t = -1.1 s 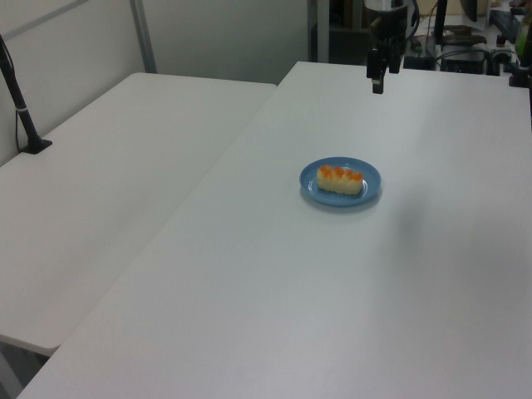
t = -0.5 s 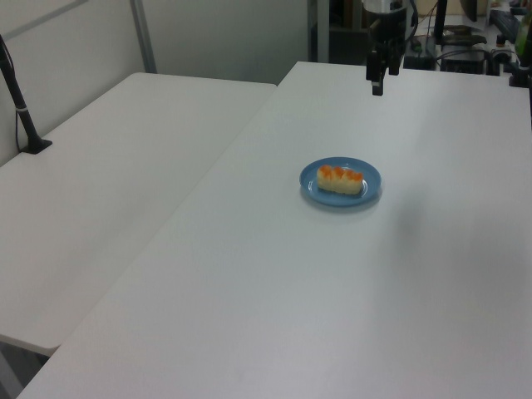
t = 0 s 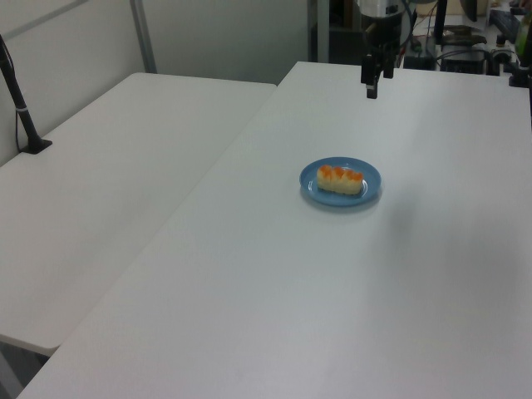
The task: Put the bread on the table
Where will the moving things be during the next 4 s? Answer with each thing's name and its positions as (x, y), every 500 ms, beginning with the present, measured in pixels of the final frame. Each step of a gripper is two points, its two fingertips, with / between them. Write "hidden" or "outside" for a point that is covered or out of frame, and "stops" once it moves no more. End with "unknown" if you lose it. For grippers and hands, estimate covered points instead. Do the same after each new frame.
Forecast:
bread roll with orange top: (340, 180) (340, 180) (340, 180) (340, 180) (354, 177) (388, 199) (409, 244) (410, 253) (410, 253)
gripper: (387, 80)/(372, 99) (362, 114)/(347, 132) (344, 158)/(329, 177) (340, 177)/(328, 194) (344, 159)/(340, 165) (389, 199)/(387, 208) (405, 249)/(403, 262) (394, 223)/(386, 251) (389, 107)/(373, 126)

